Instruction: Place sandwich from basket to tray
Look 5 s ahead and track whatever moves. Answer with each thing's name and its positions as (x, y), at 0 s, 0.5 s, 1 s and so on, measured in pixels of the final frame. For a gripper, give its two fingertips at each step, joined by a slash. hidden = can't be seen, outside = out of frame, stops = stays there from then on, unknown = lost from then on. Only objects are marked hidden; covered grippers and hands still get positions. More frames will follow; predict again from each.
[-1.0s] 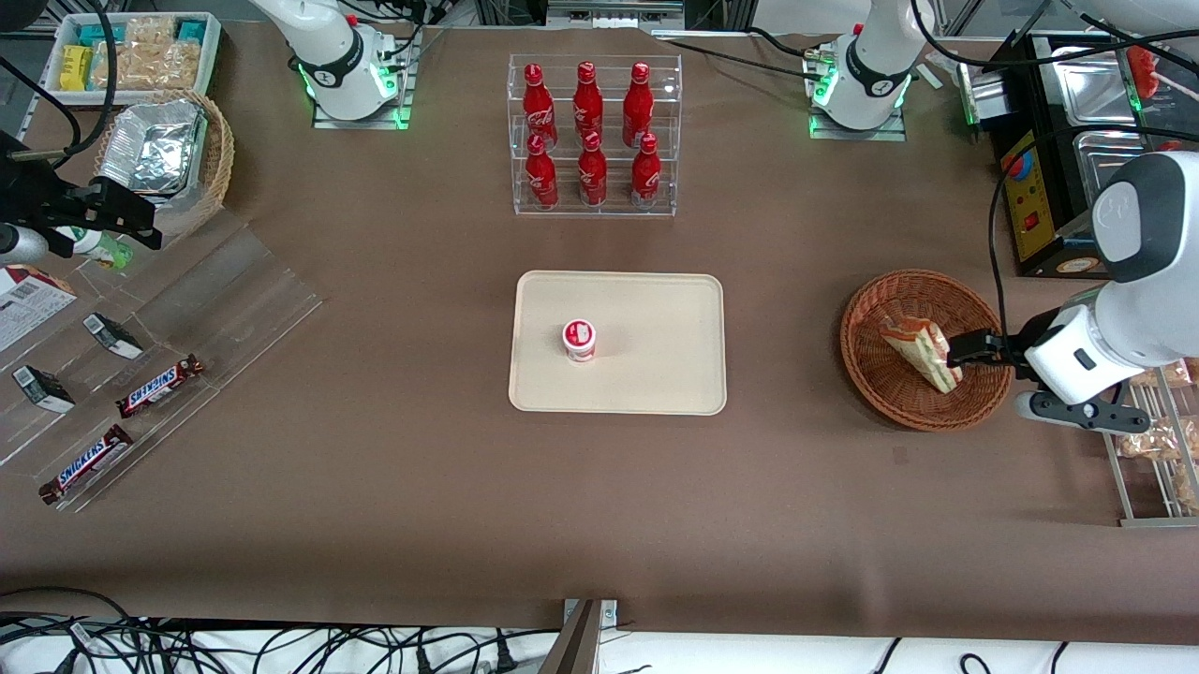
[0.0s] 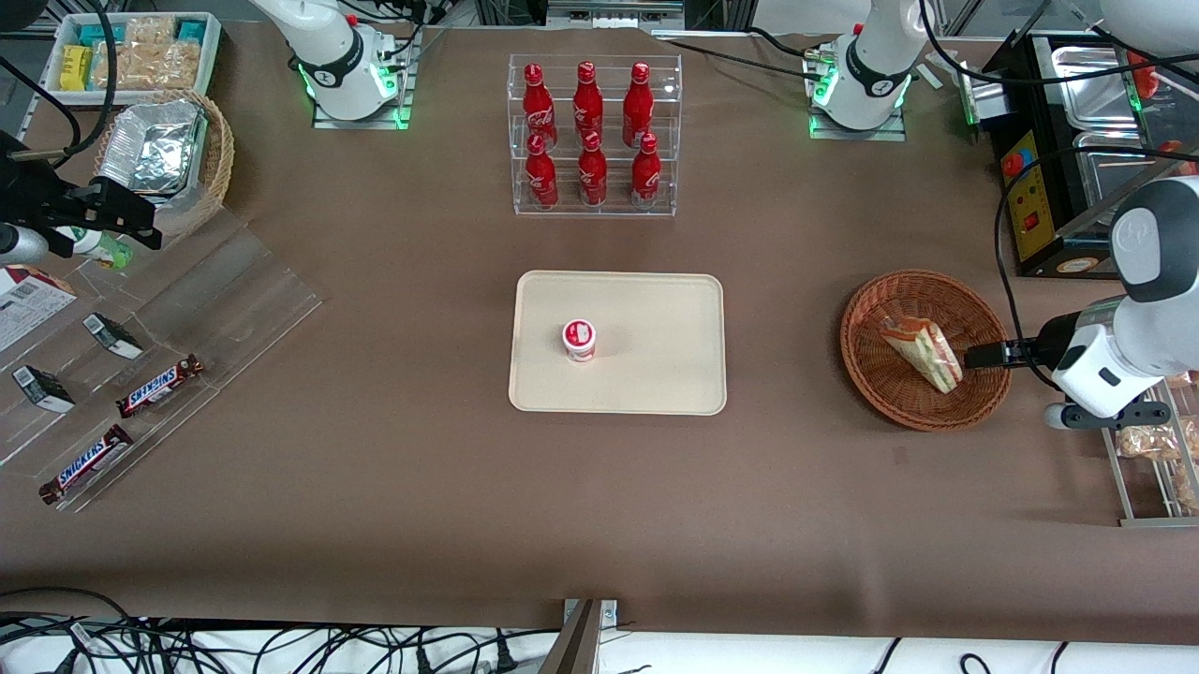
wrapped triangular sandwich: (922, 352) (922, 352) (922, 352) (922, 352) (922, 352) (922, 352) (922, 351) (917, 347) (847, 341) (778, 334) (727, 330)
gripper: (968, 361)/(1027, 357) (951, 383)/(994, 353) (930, 374)/(966, 339) (923, 367)/(958, 330) (905, 359)/(938, 320) (903, 354)/(938, 317) (909, 347)/(928, 327) (922, 336)/(935, 323) (885, 321)/(903, 310) (783, 298)/(803, 290) (696, 297)/(716, 294)

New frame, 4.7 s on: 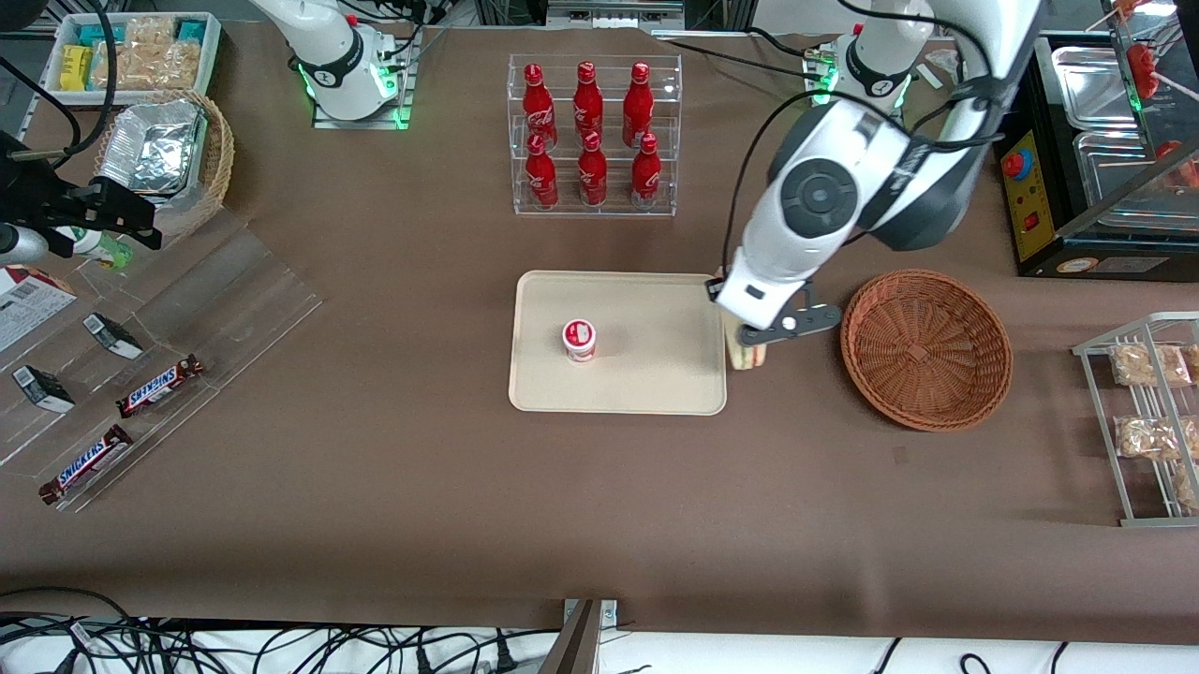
wrapped triangular sandwich: (746, 331) (711, 330) (676, 328) (669, 329) stops
gripper: (732, 299)/(753, 294) (685, 299)/(705, 296) (668, 301)/(687, 299) (662, 303)/(680, 301) (661, 315)/(679, 312) (655, 315)/(686, 311) (647, 324)/(697, 316) (684, 323)/(738, 309) (793, 333)/(854, 318) (855, 349)/(918, 335) (933, 353)/(996, 346)

